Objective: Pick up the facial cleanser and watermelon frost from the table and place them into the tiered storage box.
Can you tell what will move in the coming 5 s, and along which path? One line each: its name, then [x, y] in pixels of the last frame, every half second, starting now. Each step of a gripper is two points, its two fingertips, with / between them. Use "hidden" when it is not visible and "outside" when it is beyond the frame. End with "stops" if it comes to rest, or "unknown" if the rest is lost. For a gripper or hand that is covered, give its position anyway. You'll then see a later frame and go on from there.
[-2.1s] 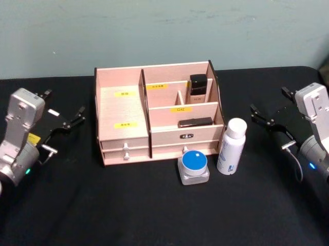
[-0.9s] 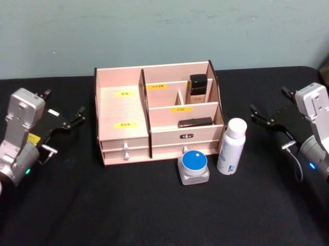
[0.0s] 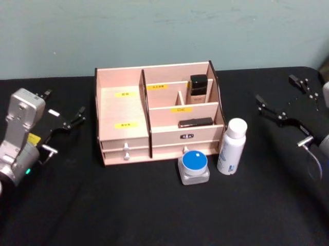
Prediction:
white bottle: [232, 147] [232, 147] [232, 147] [232, 147] [232, 147] [232, 147] [232, 146] [232, 146] [232, 146] [238, 139] [233, 114]
robot's right gripper: [260, 99]/[291, 79] [255, 119]/[286, 95] [241, 148]/[268, 125] [236, 155]/[261, 133] [229, 151]/[253, 130] [223, 148]/[246, 127] [221, 147]/[245, 126] [225, 143]/[241, 129] [226, 142]/[240, 129] [230, 136]/[244, 122] [225, 112]/[240, 95]

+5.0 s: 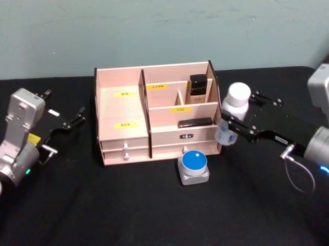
white bottle: [233, 114] [201, 96] [179, 86] [174, 77] [170, 74] [167, 75] [166, 77] [164, 81] [164, 86] [164, 90] [163, 90]
robot's right gripper: [225, 112]/[240, 95] [194, 93]/[209, 77] [167, 84]/[182, 68] [166, 72]/[180, 57] [161, 70]/[176, 56] [157, 71]/[171, 57] [156, 73]/[170, 59] [156, 77]/[170, 63] [156, 82]/[169, 69] [156, 88]/[169, 75] [155, 89]/[171, 73]

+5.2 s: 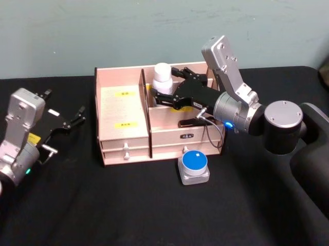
robot's right gripper: [153, 91]/[173, 72] [156, 93]/[177, 70] [170, 101]/[191, 76] [185, 131]/[207, 105] [196, 163]/[218, 137] [197, 172]/[219, 148] [193, 176]/[215, 152] [189, 175]/[209, 151] [184, 173]/[205, 150] stops

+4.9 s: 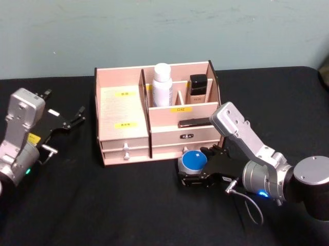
clear jar with blue lid: [194, 168] [194, 168] [193, 168] [193, 168] [183, 158] [166, 141] [149, 124] [132, 113] [122, 107] [119, 106] [121, 108]
robot's right gripper: [183, 174]/[203, 151] [184, 173]/[203, 151] [185, 171]/[200, 153] [185, 171]/[200, 154] [185, 163]/[200, 145] [167, 145]/[183, 125] [142, 126]/[157, 107] [125, 113]/[141, 94] [112, 109]/[128, 92] [110, 106]/[126, 90] [112, 108]/[129, 92]

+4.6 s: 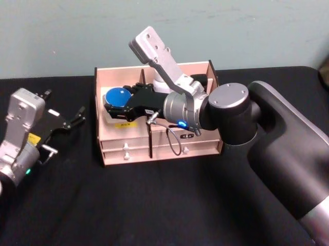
robot's right gripper: [110, 107]/[126, 90] [113, 109]/[129, 93] [113, 110]/[130, 93] [111, 107]/[133, 84] [123, 86]/[149, 61] [182, 64]/[215, 43] [234, 64]/[269, 47] [243, 88]/[276, 73] [242, 95]/[274, 81] stops

